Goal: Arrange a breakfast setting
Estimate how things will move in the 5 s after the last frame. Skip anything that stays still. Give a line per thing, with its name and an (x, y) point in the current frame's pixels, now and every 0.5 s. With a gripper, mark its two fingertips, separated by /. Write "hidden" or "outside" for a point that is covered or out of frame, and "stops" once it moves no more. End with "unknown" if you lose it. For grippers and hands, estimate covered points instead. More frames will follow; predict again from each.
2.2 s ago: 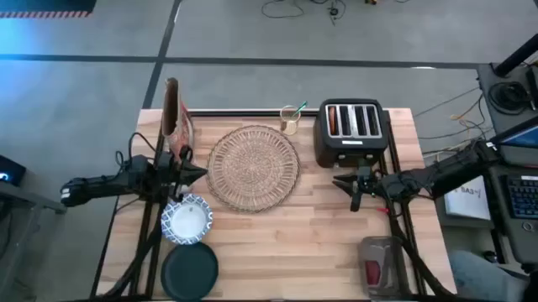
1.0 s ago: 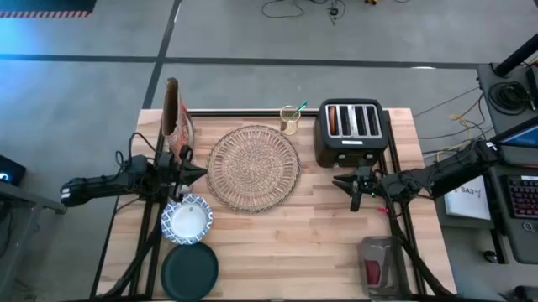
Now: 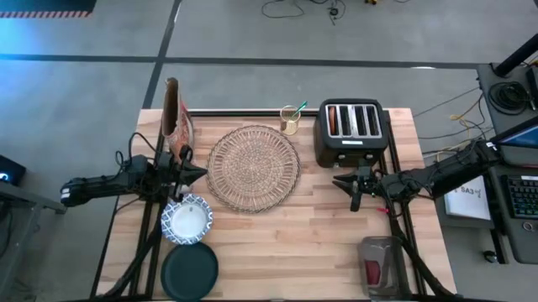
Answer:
robot's left gripper: (207, 172)/(207, 172) (207, 172)/(207, 172) (207, 172)/(207, 172) (207, 172)/(207, 172) (207, 172)/(207, 172) (207, 172)/(207, 172) (207, 170)/(207, 170) (207, 170)/(207, 170) (207, 170)/(207, 170) (202, 166)/(202, 166) (211, 155)/(211, 155)

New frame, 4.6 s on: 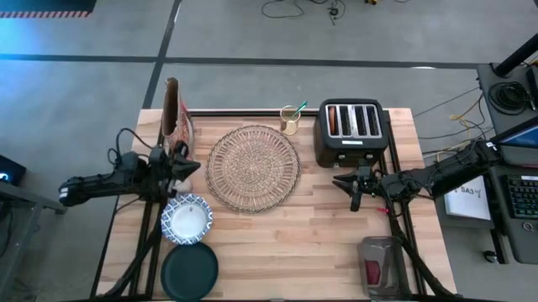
round wicker tray: (253, 169) (253, 169) (253, 169) (253, 169) (253, 169) (253, 169) (254, 169) (260, 178) (266, 193) (269, 196) (274, 197)
robot's left gripper: (201, 165)/(201, 165) (214, 156)/(214, 156) (229, 164)/(229, 164) (238, 170)/(238, 170) (245, 173)/(245, 173) (248, 173)/(248, 174) (248, 164)/(248, 165) (256, 177)/(257, 177) (265, 193)/(265, 193) (251, 192)/(251, 193) (252, 195)/(252, 195)

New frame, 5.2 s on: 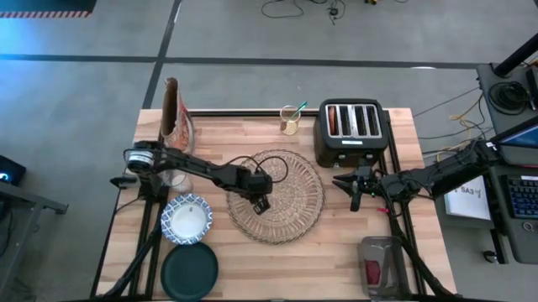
blue and white patterned bowl: (187, 219) (187, 219) (187, 219) (187, 219) (187, 219) (188, 219) (191, 219) (204, 217) (231, 210) (262, 201) (277, 199)
robot's left gripper: (259, 196)/(260, 197) (261, 191)/(261, 192) (240, 199)/(240, 200) (213, 221)/(216, 224) (203, 228)/(210, 235) (206, 227)/(211, 234) (209, 227)/(212, 230) (216, 235)/(217, 237) (235, 225)/(236, 228) (259, 217)/(259, 220) (271, 215)/(270, 217)

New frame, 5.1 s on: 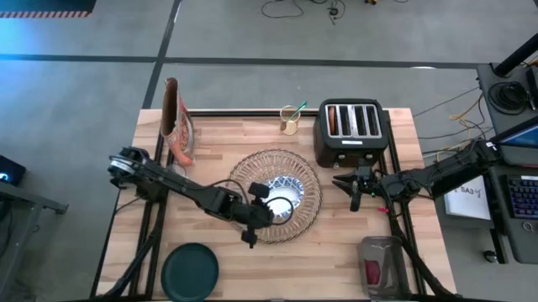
blue and white patterned bowl: (279, 200) (287, 197) (294, 193) (296, 192) (294, 192) (294, 192) (294, 192) (294, 192) (294, 192) (295, 191) (295, 187)
dark green plate: (190, 272) (190, 272) (190, 272) (190, 272) (190, 272) (190, 270) (191, 268) (198, 269) (206, 269) (215, 259) (227, 232)
robot's left gripper: (272, 215)/(271, 217) (279, 210)/(278, 212) (287, 207)/(285, 210) (283, 204)/(280, 213) (243, 212)/(243, 222) (206, 234)/(207, 243) (202, 236)/(202, 244) (205, 236)/(206, 243) (209, 237)/(209, 243) (215, 235)/(215, 236) (225, 212)/(225, 212)

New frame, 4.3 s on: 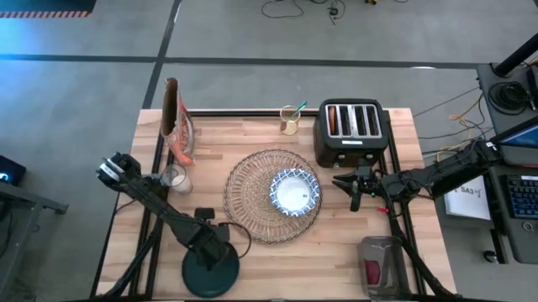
round wicker tray: (273, 196) (274, 193) (275, 189) (277, 186) stops
blue and white patterned bowl: (294, 192) (295, 189) (296, 185) stops
dark green plate: (210, 269) (222, 242) (235, 215) (247, 190) (246, 186) (244, 183) stops
robot's left gripper: (212, 238)/(212, 238) (221, 226)/(221, 226) (232, 191)/(232, 191) (242, 165)/(242, 165) (240, 163)/(240, 163) (238, 158)/(239, 161) (238, 156)/(239, 159) (238, 155)/(241, 162) (227, 172)/(232, 180) (201, 180)/(208, 187) (181, 180)/(188, 186)

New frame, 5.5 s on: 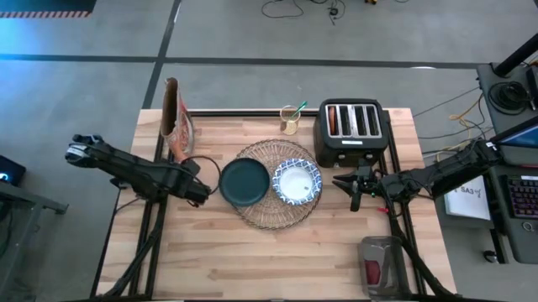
dark green plate: (244, 182) (244, 182) (244, 182) (244, 182) (244, 182) (244, 185) (244, 189) (244, 193) (243, 198) stops
robot's left gripper: (180, 179)/(187, 185) (188, 184)/(188, 184) (206, 179)/(206, 180) (235, 163)/(235, 163) (253, 147)/(253, 147) (259, 142)/(259, 142) (256, 150)/(256, 150) (250, 160)/(251, 160) (249, 161)/(250, 165) (247, 153)/(249, 160) (240, 150)/(242, 156)

